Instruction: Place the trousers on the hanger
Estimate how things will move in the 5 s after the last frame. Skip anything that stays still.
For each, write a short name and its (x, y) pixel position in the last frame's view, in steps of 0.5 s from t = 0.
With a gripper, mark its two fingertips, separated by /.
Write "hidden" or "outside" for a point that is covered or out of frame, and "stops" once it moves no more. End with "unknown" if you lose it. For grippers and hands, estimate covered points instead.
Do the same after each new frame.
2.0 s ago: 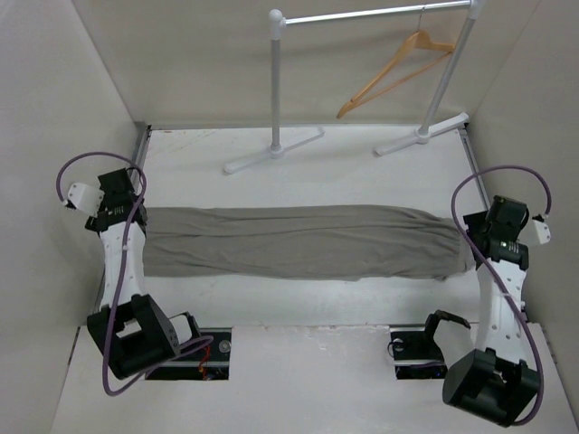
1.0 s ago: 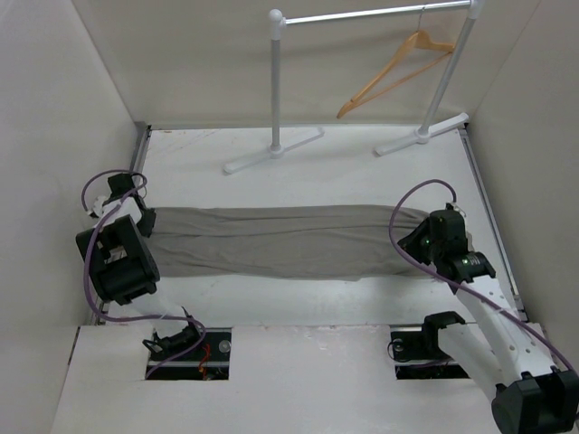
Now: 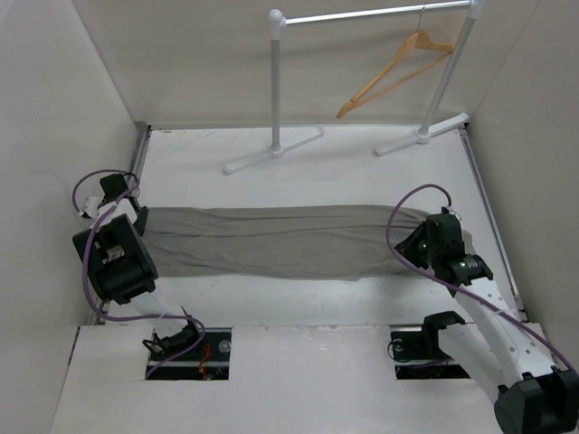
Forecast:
grey trousers: (300, 241) (300, 241) (300, 241) (300, 241) (300, 241) (300, 241) (300, 241) (298, 240) (295, 238) (295, 237) (293, 232)
robot's left gripper: (141, 230)/(142, 223) (139, 227)/(141, 220) (142, 228)/(143, 223) (142, 225)/(142, 223) (130, 212)/(131, 211) (128, 203)/(128, 202) (129, 202)/(130, 201) (128, 197)/(128, 196) (127, 191)/(127, 189) (128, 186)/(129, 185) (135, 189)/(135, 188)
robot's right gripper: (397, 246)/(399, 248) (396, 246)/(399, 249) (396, 247)/(399, 249) (396, 240)/(406, 249) (431, 214)/(433, 216) (455, 214)/(462, 224) (451, 214)/(455, 220) (454, 211)/(461, 219) (443, 223)/(446, 226) (453, 216)/(453, 216) (455, 210)/(455, 210)

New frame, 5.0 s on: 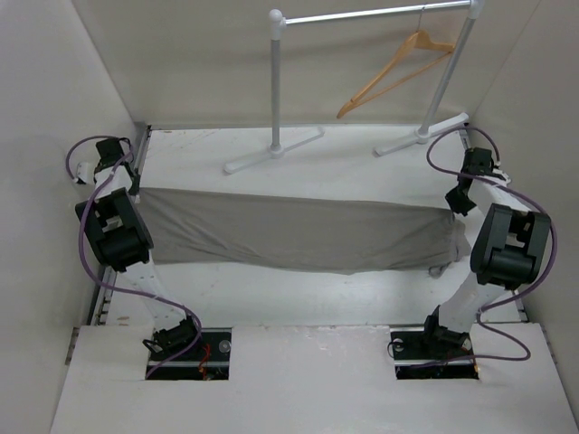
grey trousers: (293, 231) (291, 232) (291, 232) (291, 232) (291, 232) (291, 228) (313, 232) (318, 232) (290, 231) (280, 231) (280, 231)
robot's left gripper: (134, 189)/(135, 187) (136, 188)/(138, 168) (212, 201)/(217, 193) (238, 223)/(245, 216) (242, 230)/(249, 224) (240, 232)/(247, 225) (249, 211)/(257, 205) (199, 177)/(208, 168) (160, 179)/(167, 168) (179, 209)/(188, 197) (197, 233)/(204, 225)
robot's right gripper: (456, 210)/(456, 210) (447, 193)/(457, 205) (463, 226)/(464, 230) (451, 242)/(457, 266) (445, 241)/(448, 261) (442, 229)/(442, 231) (497, 218)/(497, 221) (426, 163)/(428, 165) (238, 168)/(255, 173) (298, 202)/(302, 203) (361, 251)/(377, 257)

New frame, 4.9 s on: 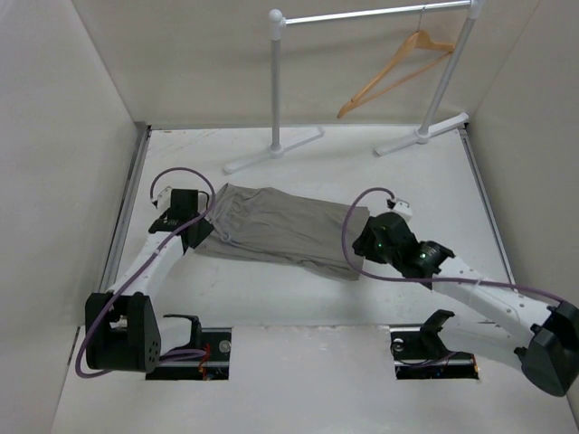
robot's left gripper: (201, 235)/(207, 230) (201, 234)/(207, 228) (197, 223)/(199, 221) (190, 229)/(193, 225) (179, 238)/(186, 230) (190, 237)/(191, 236) (183, 242)/(184, 240) (179, 234)/(191, 220) (202, 211)/(215, 205) (198, 209)/(200, 208) (190, 212)/(206, 200)
robot's right gripper: (354, 243)/(365, 246) (359, 254)/(377, 264) (354, 259)/(366, 265) (354, 258)/(358, 261) (350, 255)/(361, 261) (352, 258)/(356, 261) (355, 253)/(359, 256) (357, 255)/(370, 263) (348, 263)/(363, 271) (356, 273)/(357, 273) (361, 268)/(368, 272)

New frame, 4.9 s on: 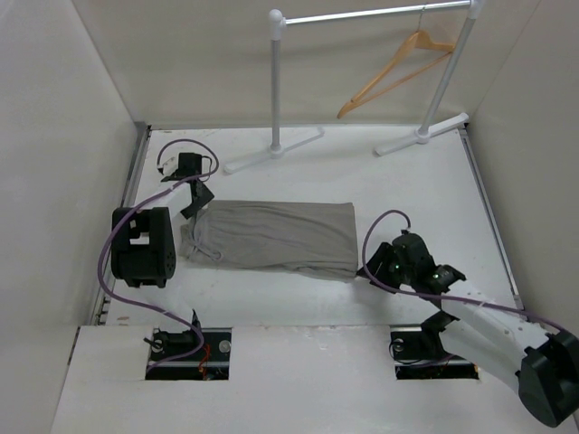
robot's left gripper: (192, 212)/(204, 203) (246, 182)/(260, 176) (323, 205)/(341, 206) (342, 211)/(347, 212) (341, 209)/(344, 209) (341, 208)/(344, 209) (341, 208)/(344, 208) (334, 205)/(353, 205) (314, 179)/(343, 174) (273, 212)/(284, 208) (259, 229)/(271, 224)
robot's right gripper: (358, 273)/(369, 280) (357, 264)/(364, 268) (354, 266)/(356, 266) (357, 269)/(357, 269) (362, 268)/(368, 272) (360, 261)/(364, 263) (356, 262)/(357, 263) (353, 264)/(363, 269) (377, 205)/(383, 209) (371, 76)/(389, 88) (358, 78)/(364, 82)

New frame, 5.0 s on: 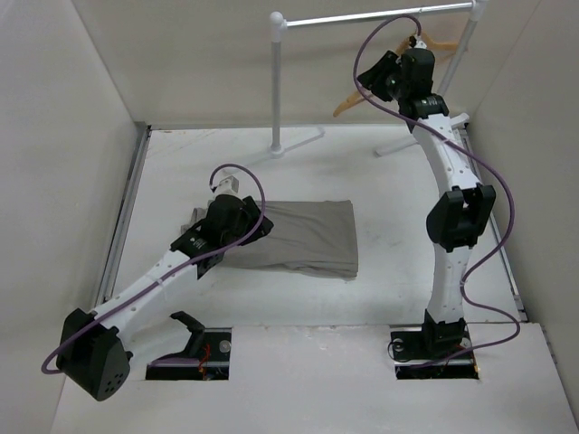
grey trousers: (272, 236) (272, 236) (272, 236) (272, 236) (272, 236) (272, 236) (272, 236) (272, 236) (272, 236) (272, 236) (287, 232)
wooden hanger: (403, 68) (403, 64) (393, 100) (376, 170) (367, 213) (364, 230) (359, 241) (354, 244) (351, 241) (350, 241) (311, 242)
robot's left gripper: (259, 228)/(271, 223) (258, 231)/(272, 225) (267, 210)/(285, 202) (319, 179)/(340, 174) (352, 198)/(367, 198) (357, 217)/(361, 216) (351, 223)/(354, 222) (346, 230)/(349, 229) (341, 230)/(344, 228) (341, 231)/(344, 229) (303, 233)/(306, 232)
robot's right gripper: (359, 78)/(366, 83) (360, 68)/(363, 70) (357, 133)/(360, 135) (342, 202)/(345, 203) (336, 233)/(340, 234) (354, 244)/(363, 248) (371, 243)/(371, 243) (355, 234)/(362, 237) (348, 228)/(358, 233) (354, 234)/(354, 234) (375, 213)/(375, 213)

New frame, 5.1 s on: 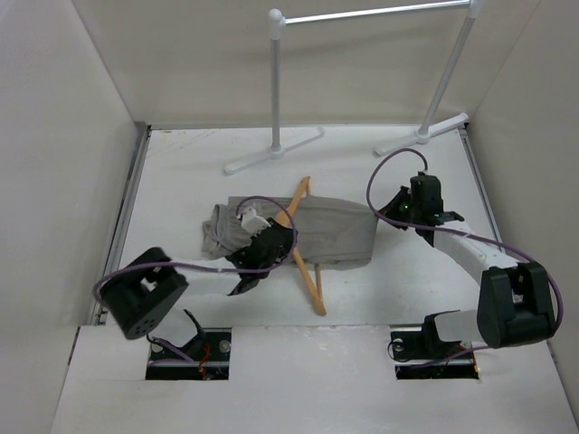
grey trousers: (290, 231) (294, 232) (298, 233) (302, 233) (306, 232) (319, 212) (351, 170) (375, 145) (391, 129) (392, 122) (390, 126)
wooden hanger: (301, 242) (289, 244) (292, 243) (295, 242) (299, 236) (318, 203) (351, 152) (377, 110) (397, 78) (404, 68) (399, 75)
robot's left gripper: (292, 232)/(295, 231) (274, 233)/(278, 232) (288, 227)/(291, 226) (291, 222)/(294, 221) (287, 211)/(301, 207) (259, 187)/(286, 173) (217, 178)/(242, 158) (223, 211)/(250, 194) (227, 222)/(254, 206) (232, 224)/(259, 209) (232, 224)/(259, 209)
robot's right gripper: (378, 213)/(378, 213) (373, 212)/(387, 224) (306, 249)/(316, 249) (279, 262)/(289, 259) (285, 254)/(288, 253) (314, 223)/(316, 223) (340, 174)/(343, 174) (360, 90)/(363, 93) (384, 77)/(386, 81) (384, 72)/(386, 76) (380, 70)/(386, 82)

